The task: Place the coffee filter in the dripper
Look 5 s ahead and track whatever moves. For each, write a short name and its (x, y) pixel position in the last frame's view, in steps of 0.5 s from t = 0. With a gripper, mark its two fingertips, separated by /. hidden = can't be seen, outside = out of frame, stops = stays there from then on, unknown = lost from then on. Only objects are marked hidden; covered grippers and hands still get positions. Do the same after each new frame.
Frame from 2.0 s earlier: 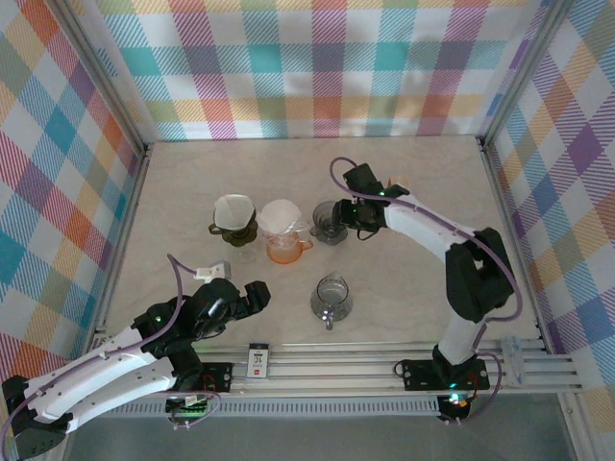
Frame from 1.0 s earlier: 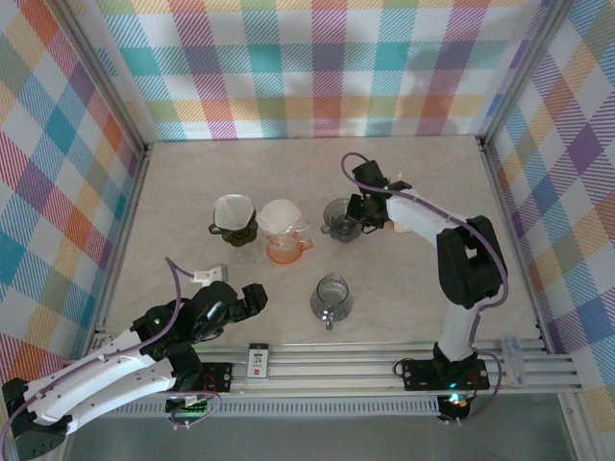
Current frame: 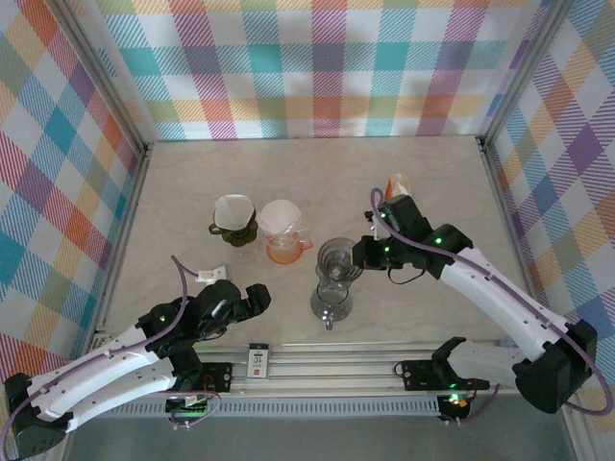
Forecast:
smoky gray dripper: (339, 262) (336, 270) (333, 277) stops
white paper coffee filter: hidden hidden (401, 207) (401, 207) hidden hidden (401, 207) (401, 208) (399, 208) (379, 225) (358, 257)
robot's right gripper: (354, 257)/(356, 257) (347, 270)/(349, 270) (345, 272)/(347, 272) (335, 274)/(359, 274) (363, 224)/(383, 226) (388, 195)/(400, 198) (389, 193)/(398, 195) (395, 196)/(396, 196) (401, 198)/(401, 198) (387, 219)/(388, 219) (360, 262)/(360, 262)

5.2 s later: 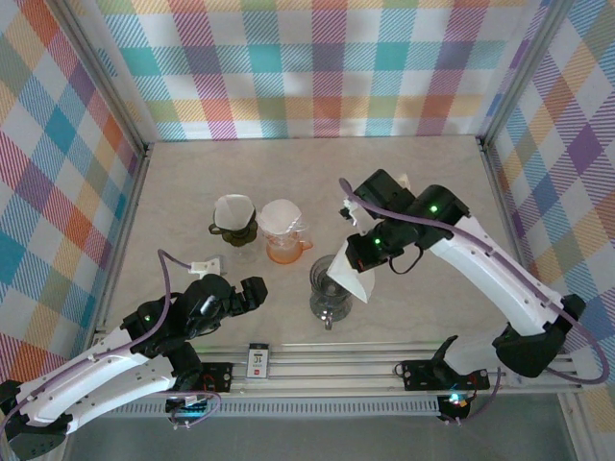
white paper coffee filter: (352, 271) (344, 269) (337, 270) (334, 271) stops
robot's left gripper: (230, 293)/(261, 284) (231, 295)/(261, 287) (231, 296)/(262, 287) (232, 296)/(262, 287) (252, 280)/(284, 274) (293, 268)/(311, 266) (296, 269)/(312, 267) (294, 271)/(309, 269) stops
robot's right gripper: (352, 261)/(353, 261) (330, 263)/(331, 263) (323, 271)/(324, 270) (310, 271)/(328, 262) (327, 263)/(355, 251) (352, 269)/(374, 261) (350, 274)/(369, 267) (336, 281)/(367, 269) (332, 279)/(363, 267) (331, 272)/(364, 262) (333, 279)/(365, 269)

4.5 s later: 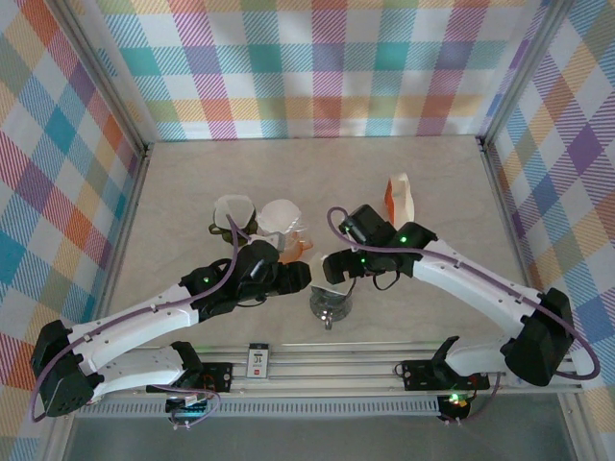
robot's left gripper: (291, 275)/(308, 272) (292, 274)/(309, 271) (292, 276)/(315, 270) (293, 275)/(312, 271) (292, 276)/(311, 271) (292, 276)/(311, 271) (288, 277)/(307, 272) (287, 274)/(310, 268) (268, 268)/(293, 262) (212, 248)/(223, 240) (182, 240)/(189, 226)
robot's right gripper: (331, 271)/(364, 261) (333, 279)/(365, 269) (332, 281)/(363, 271) (332, 281)/(363, 271) (332, 277)/(364, 267) (331, 278)/(363, 269) (338, 271)/(372, 263) (341, 273)/(375, 266) (348, 258)/(382, 250) (365, 264)/(401, 259) (370, 266)/(405, 262)

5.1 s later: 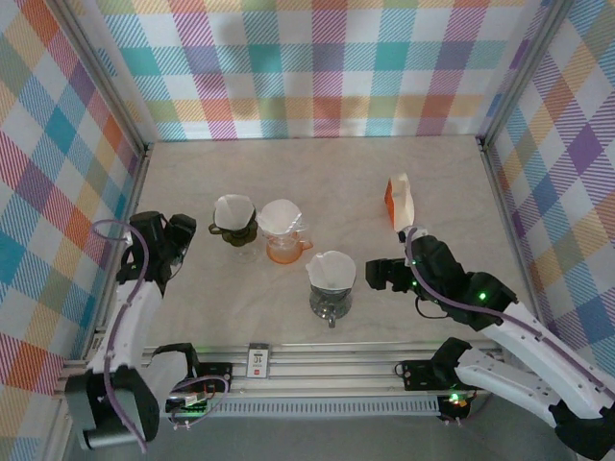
green dripper with paper filter: (234, 220) (234, 220) (234, 220) (240, 222) (255, 227) (266, 233) (271, 238) stops
clear glass server: (245, 248) (245, 248) (245, 248) (250, 250) (263, 255) (272, 261) (277, 266) stops
clear dripper with paper filter: (281, 220) (281, 220) (281, 220) (285, 221) (299, 222) (309, 223) (312, 223) stops
orange glass server: (285, 245) (285, 245) (285, 245) (289, 245) (302, 247) (310, 248) stops
robot's left gripper: (182, 240)/(189, 223) (206, 229)/(208, 221) (221, 227)/(221, 223) (236, 232)/(236, 229) (249, 238)/(250, 235) (271, 242)/(272, 240) (256, 247)/(261, 238) (191, 242)/(214, 219) (166, 239)/(199, 225) (180, 235)/(212, 227) (186, 233)/(219, 226)
robot's right gripper: (371, 266)/(406, 262) (371, 266)/(405, 262) (370, 265)/(405, 261) (371, 266)/(407, 262) (372, 266)/(408, 262) (373, 265)/(409, 262) (375, 263)/(411, 261) (374, 258)/(410, 254) (374, 260)/(409, 256) (377, 260)/(413, 257) (388, 235)/(426, 236)

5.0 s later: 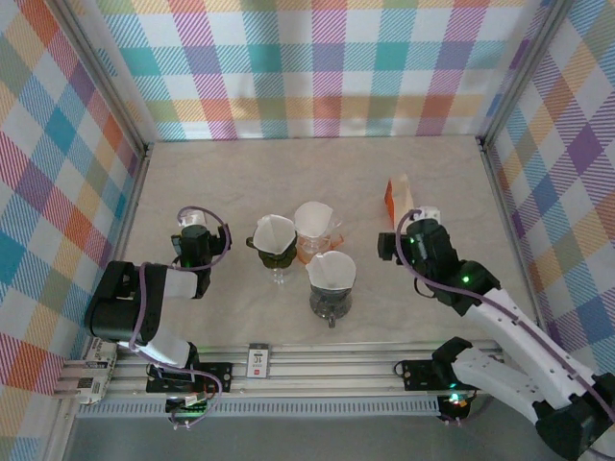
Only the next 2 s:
robot's right gripper: (388, 236)/(426, 237) (415, 227)/(450, 229) (408, 223)/(439, 223) (405, 218)/(436, 218) (405, 218)/(436, 218)

